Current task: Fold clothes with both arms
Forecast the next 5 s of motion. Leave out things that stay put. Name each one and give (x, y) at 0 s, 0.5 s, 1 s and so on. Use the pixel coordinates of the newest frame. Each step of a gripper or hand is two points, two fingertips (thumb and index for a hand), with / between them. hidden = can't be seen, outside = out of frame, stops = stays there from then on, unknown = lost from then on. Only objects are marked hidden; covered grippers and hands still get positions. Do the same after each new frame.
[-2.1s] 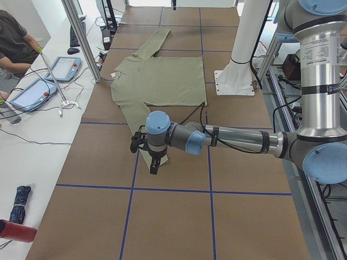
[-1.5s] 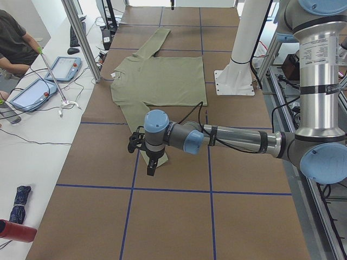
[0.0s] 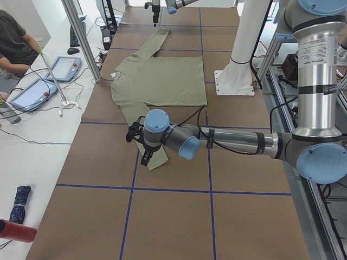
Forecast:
robot's left gripper: (146, 162)/(154, 146) (145, 162)/(153, 146) (143, 159)/(151, 143) (143, 158)/(150, 142) (142, 155)/(150, 139) (141, 151)/(149, 135) (142, 150)/(150, 134) (141, 150)/(150, 135) (145, 149)/(151, 133) (145, 163)/(148, 148) (150, 169)/(153, 155)
robot's right gripper: (156, 27)/(158, 24) (158, 30)/(160, 26) (159, 31)/(161, 28) (159, 30)/(160, 30) (155, 29)/(155, 28) (149, 42)/(149, 42) (140, 66)/(140, 66) (141, 83)/(141, 83) (140, 87)/(144, 86) (144, 77)/(152, 76) (150, 70)/(157, 69)

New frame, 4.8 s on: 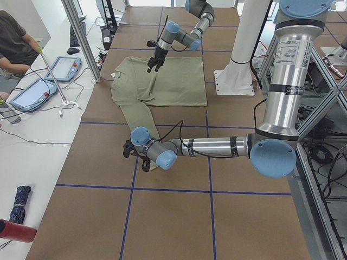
olive green long-sleeve shirt: (155, 94) (155, 94) (155, 94) (155, 94) (155, 94) (155, 93) (156, 89) (157, 84) (157, 83) stops
robot's left gripper: (148, 168)/(151, 153) (152, 170)/(155, 157) (153, 169)/(155, 159) (154, 170)/(156, 161) (154, 170)/(156, 162) (154, 160)/(154, 160) (156, 129)/(156, 129) (162, 80)/(162, 80) (152, 50)/(152, 49) (151, 50)/(151, 50) (155, 52)/(153, 44)
robot's right gripper: (148, 73)/(155, 72) (154, 63)/(160, 63) (158, 55)/(163, 54) (158, 54)/(163, 54) (158, 54)/(163, 53) (158, 54)/(163, 53) (160, 47)/(165, 46) (167, 33)/(170, 30) (169, 26)/(173, 24) (170, 25)/(173, 23) (171, 29)/(175, 26)

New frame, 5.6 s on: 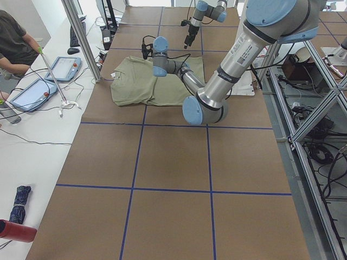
human hand on the left: (27, 66)/(29, 68) (27, 66)/(29, 68) (27, 66)/(29, 68) (20, 48)/(24, 49) (11, 28)/(15, 29) (5, 26)/(8, 26) (1, 23)/(3, 24) outside (0, 23)/(3, 24) stops
robot's left gripper: (158, 60)/(157, 51) (161, 67)/(160, 57) (161, 68)/(160, 58) (161, 68)/(161, 58) (161, 68)/(161, 58) (163, 70)/(161, 61) (181, 77)/(178, 69) (194, 89)/(190, 81) (198, 98)/(194, 91) (201, 103)/(198, 97) (204, 104)/(200, 99)
robot's right gripper: (185, 49)/(189, 46) (196, 57)/(200, 53) (198, 58)/(202, 55) (199, 59)/(202, 56) (200, 58)/(200, 58) stops

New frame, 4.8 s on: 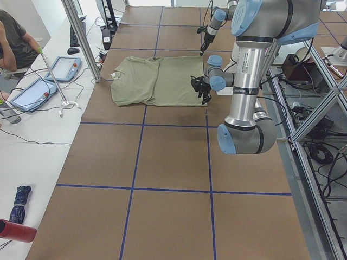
olive green long-sleeve shirt: (158, 81) (158, 81) (158, 81) (158, 81) (158, 80) (161, 79) (165, 78) (163, 79) (158, 80) (153, 81) (150, 81)
robot's left gripper: (203, 104)/(199, 98) (205, 105)/(202, 99) (207, 106)/(204, 101) (207, 106)/(205, 103) (207, 101)/(207, 101) (216, 93)/(216, 93) (219, 80)/(219, 80) (206, 78)/(206, 78) (183, 81)/(183, 80) (164, 86)/(164, 85) (142, 95)/(142, 95)
robot's right gripper: (201, 56)/(201, 56) (201, 56)/(201, 56) (201, 56)/(201, 56) (201, 56)/(201, 56) (201, 55)/(201, 55) (208, 52)/(208, 52) (211, 48)/(211, 48) (198, 45)/(198, 45) (177, 46)/(177, 46) (159, 45)/(159, 45) (148, 44)/(148, 44)

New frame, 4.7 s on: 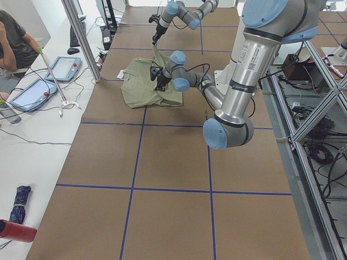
robot's left gripper: (157, 89)/(157, 89) (138, 96)/(138, 96) (132, 98)/(132, 98) (131, 102)/(131, 101) (130, 103)/(130, 102) (129, 103)/(129, 103) (129, 105)/(129, 101) (129, 104)/(129, 100) stops
robot's right gripper: (154, 44)/(154, 44) (146, 45)/(146, 45) (142, 49)/(142, 49) (139, 52)/(139, 52) (138, 52)/(138, 52) (138, 53)/(138, 53) (137, 53)/(138, 52) (142, 51)/(145, 48) (155, 52)/(160, 51) (161, 56)/(166, 55) (164, 58)/(169, 56)

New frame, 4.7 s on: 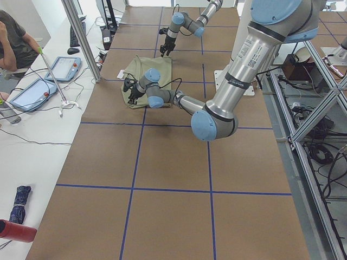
olive green long-sleeve shirt: (147, 81) (147, 81) (147, 81) (153, 78) (162, 75) (170, 71) (187, 69) stops
robot's left gripper: (129, 103)/(130, 99) (129, 102)/(130, 98) (129, 102)/(130, 98) (129, 102)/(130, 97) (133, 95)/(134, 90) (151, 91)/(152, 85) (165, 87)/(165, 78) (177, 91)/(175, 82) (182, 95)/(180, 88) (184, 97)/(182, 91) (181, 95)/(180, 94)
robot's right gripper: (162, 57)/(167, 56) (165, 58)/(170, 56) (166, 59)/(171, 57) (169, 58)/(170, 58) (182, 53)/(182, 53) (205, 47)/(205, 47) (222, 47)/(223, 47) (207, 47)/(212, 42) (195, 46)/(201, 43) (193, 47)/(200, 43) (192, 46)/(199, 43)

